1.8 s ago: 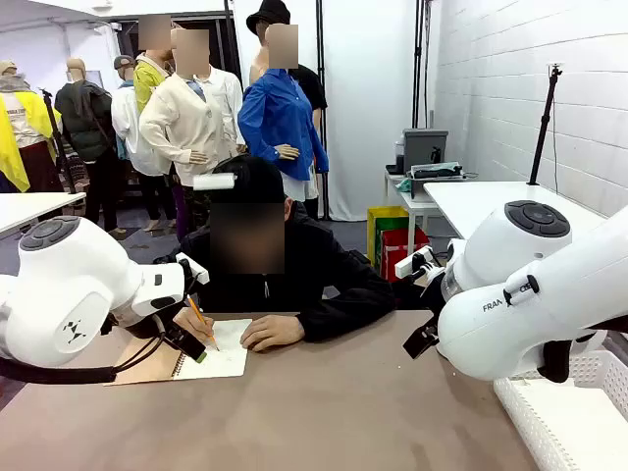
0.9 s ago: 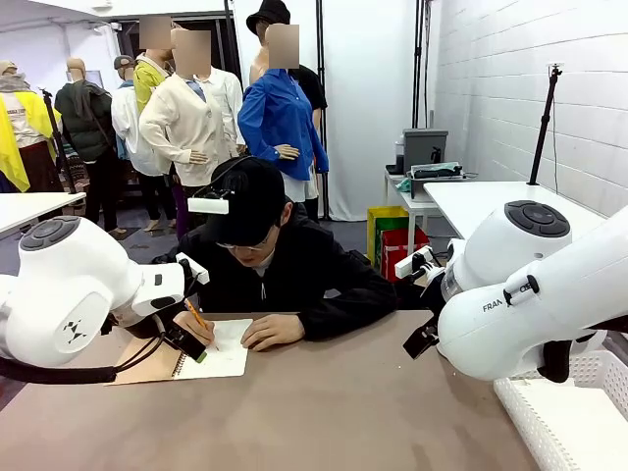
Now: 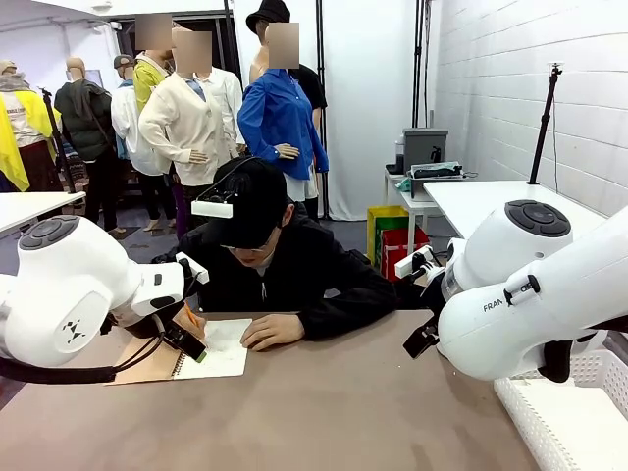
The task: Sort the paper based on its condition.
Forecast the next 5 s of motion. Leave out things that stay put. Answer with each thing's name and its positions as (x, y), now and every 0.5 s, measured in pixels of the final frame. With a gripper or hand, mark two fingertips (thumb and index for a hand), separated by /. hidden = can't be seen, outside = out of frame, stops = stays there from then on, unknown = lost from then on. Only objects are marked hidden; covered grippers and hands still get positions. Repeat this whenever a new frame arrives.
orange pencil: (196, 323) hidden hidden hidden hidden hidden hidden (181, 299) (181, 293) (184, 286) (189, 315)
hand on the left: (204, 328)/(203, 338) outside (189, 310)/(184, 322) (190, 310)/(184, 322) (190, 310)/(185, 322) (191, 309)/(185, 318) (188, 305)/(186, 313) (182, 301)/(188, 311) (183, 296)/(190, 307) (188, 291)/(196, 306) (197, 320)/(205, 333)
hand on the right: (249, 327)/(241, 342) (249, 327)/(241, 342) (255, 331)/(248, 348) (263, 335)/(256, 354) (289, 341)/(280, 359) (301, 346)/(292, 364) (298, 348)/(289, 367) (298, 348)/(289, 366) (286, 343)/(278, 361) (259, 329)/(253, 348) (247, 315)/(243, 330)
robot's left gripper: (205, 360)/(176, 340) (206, 359)/(176, 339) (212, 337)/(185, 312) (222, 322)/(196, 292) (219, 322)/(193, 292) (222, 331)/(196, 301) (193, 330)/(172, 305) (150, 296)/(130, 271) (145, 284)/(123, 258) (145, 287)/(124, 261) (140, 296)/(123, 271)
robot's right gripper: (444, 333)/(411, 355) (443, 335)/(410, 358) (436, 343)/(402, 364) (423, 320)/(391, 344) (420, 313)/(388, 337) (417, 311)/(385, 335) (401, 304)/(369, 329) (397, 277)/(364, 299) (401, 253)/(367, 273) (399, 255)/(365, 276) (396, 256)/(362, 277)

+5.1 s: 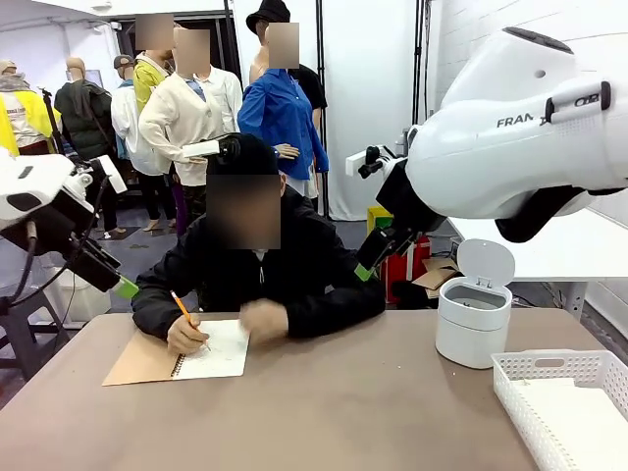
orange pencil: (190, 321) (199, 317) (204, 316) (203, 315) (197, 314) (191, 312) (163, 246) (146, 275) (158, 337) (151, 338) (148, 339)
hand on the left: (198, 326)/(207, 339) (210, 322)/(214, 334) (216, 320)/(218, 333) (213, 321)/(215, 334) (207, 319)/(210, 332) (200, 317)/(205, 329) (170, 229)/(149, 238) (153, 263)/(132, 266) (162, 339)/(175, 348) (154, 342)/(168, 350) (150, 345)/(164, 353)
hand on the right: (244, 312)/(241, 327) (245, 325)/(238, 343) (245, 331)/(237, 349) (245, 331)/(237, 349) (245, 331)/(237, 349) (245, 331)/(237, 349) (245, 331)/(237, 349) (245, 331)/(237, 349) (243, 332)/(234, 350) (228, 341)/(218, 363) (216, 349)/(206, 371)
robot's left gripper: (135, 296)/(120, 271) (112, 284)/(99, 261) (96, 275)/(83, 252) (89, 266)/(76, 242) (89, 264)/(76, 239) (82, 253)/(69, 229) (84, 252)/(72, 228) (85, 243)/(71, 222) (84, 238)/(71, 218) stops
robot's right gripper: (394, 255)/(360, 275) (383, 243)/(349, 263) (381, 229)/(346, 248) (386, 219)/(351, 239) (386, 219)/(351, 238) (385, 219)/(348, 236) (387, 212)/(347, 226) stops

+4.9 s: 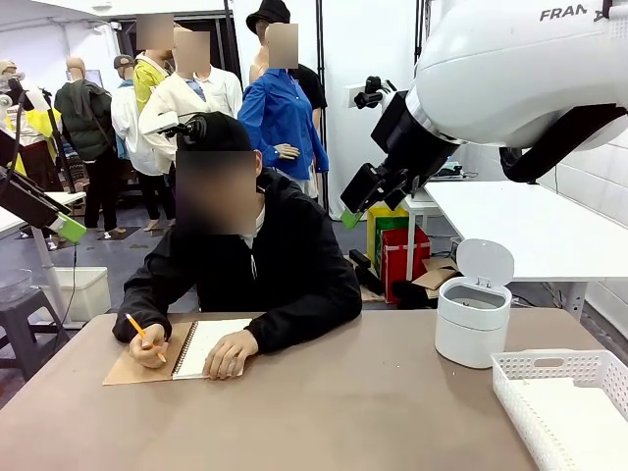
white sheet of paper: (215, 348) (214, 348) (214, 347) (213, 345) (214, 341) (217, 331) (225, 321) (234, 317) (239, 318) stops
orange pencil: (146, 339) (153, 342) (159, 345) (165, 349) (166, 350) (167, 350) (166, 349) (163, 346) (161, 345) (162, 350) (164, 356)
hand on the left: (148, 344)/(163, 351) (156, 348)/(166, 357) (164, 351)/(169, 364) (171, 354)/(174, 367) (173, 355)/(174, 368) (178, 357)/(176, 369) (177, 357)/(174, 369) (172, 355)/(169, 368) (164, 350)/(161, 366) (163, 348)/(158, 365) (169, 338)/(160, 352)
hand on the right: (215, 349)/(205, 373) (219, 349)/(210, 365) (223, 348)/(216, 357) (225, 348)/(221, 354) (226, 340)/(228, 348) (231, 339)/(238, 336) (236, 332)/(238, 333) (246, 328)/(247, 332) (251, 328)/(254, 331) (250, 327)/(253, 331) (248, 322)/(251, 327)

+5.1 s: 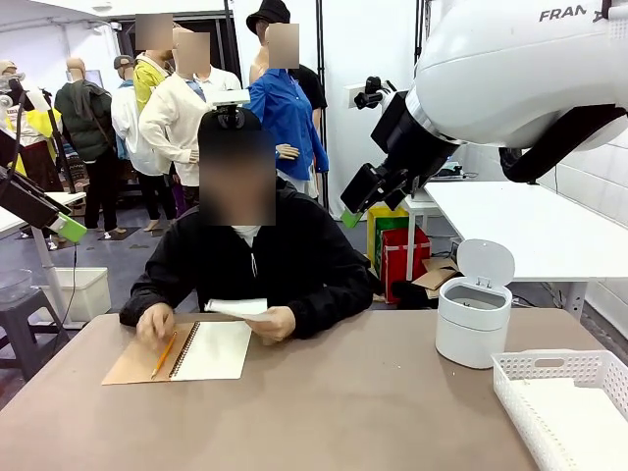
white sheet of paper: (237, 309) (232, 283) (243, 276) (277, 269) (253, 272) (234, 288) (251, 285) (321, 283) (364, 316) (397, 357) (403, 365)
hand on the left: (171, 328)/(160, 336) (215, 279)/(226, 293) (239, 260)/(252, 280) (217, 251)/(213, 263) (231, 253)/(236, 268) (227, 274)/(240, 285) (230, 277)/(254, 294) (209, 278)/(238, 295) (186, 276)/(207, 292) (164, 273)/(174, 289) (167, 309)/(164, 327)
hand on the right: (246, 318)/(249, 324) (236, 284)/(224, 297) (241, 261)/(224, 269) (291, 253)/(274, 258) (266, 262)/(247, 266) (254, 264)/(239, 259) (255, 269)/(246, 279) (324, 271)/(312, 279) (309, 287)/(304, 295) (269, 308)/(274, 317) (254, 317)/(260, 327)

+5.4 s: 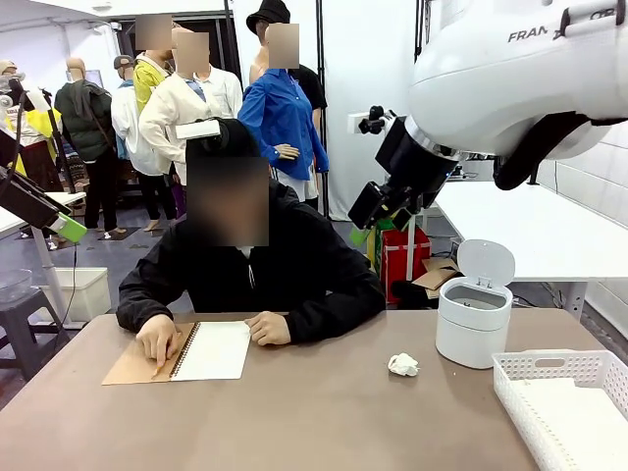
white sheet of paper: (403, 365) (403, 365) (403, 365) (403, 365) (403, 365) (403, 365) (403, 365) (403, 365) (403, 365) (406, 362) (408, 330)
orange pencil: (166, 355) (175, 305) (185, 308) (202, 332) (207, 332) (210, 333) (208, 333) (203, 334) (201, 332) (192, 326) (196, 325)
hand on the left: (174, 345)/(161, 365) (185, 293)/(182, 307) (186, 298)/(193, 314) (208, 332)/(212, 346) (218, 336)/(218, 348) (220, 337)/(221, 350) (217, 338)/(218, 352) (213, 340)/(212, 354) (212, 338)/(210, 352) (203, 333)/(201, 346) (207, 331)/(207, 344)
robot's right gripper: (394, 229)/(355, 241) (411, 256)/(371, 264) (419, 314)/(381, 323) (426, 323)/(391, 341) (427, 322)/(391, 340) (418, 338)/(384, 355) (417, 350)/(385, 370) (414, 361)/(382, 380) (407, 364)/(388, 376) (402, 366)/(396, 369) (396, 331)/(392, 332)

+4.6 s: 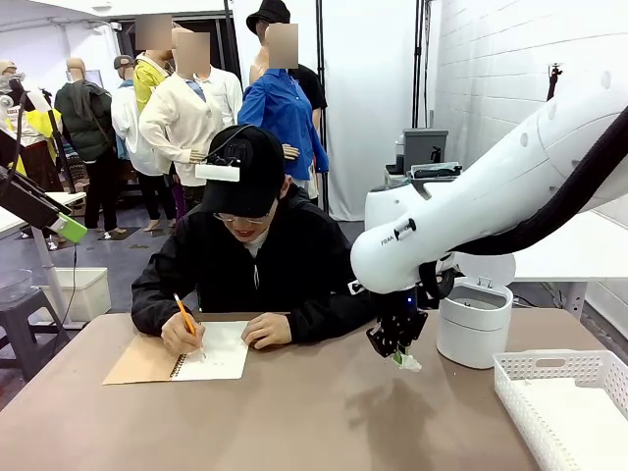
white sheet of paper: (407, 361) (408, 322) (409, 283) (418, 260) (441, 263) (464, 266) (476, 272) hidden hidden hidden hidden
orange pencil: (189, 325) (198, 326) (206, 326) (210, 327) (207, 327) (204, 327) (197, 322) stops
hand on the left: (200, 332)/(199, 344) (208, 331)/(209, 344) (217, 331)/(218, 344) (221, 331)/(222, 344) (218, 331)/(218, 345) (215, 331)/(214, 345) (208, 327)/(207, 341) (213, 326)/(212, 340) (216, 326)/(216, 340) (217, 327)/(217, 340) (213, 328)/(211, 342)
robot's right gripper: (402, 362)/(397, 364) (394, 320)/(390, 322) (394, 279)/(390, 280) (416, 256)/(412, 258) (442, 260)/(438, 261) (458, 268)/(453, 269) (476, 272)/(460, 277) (485, 264)/(451, 276) (486, 262)/(449, 275) (484, 262)/(447, 275) (450, 257)/(414, 273)

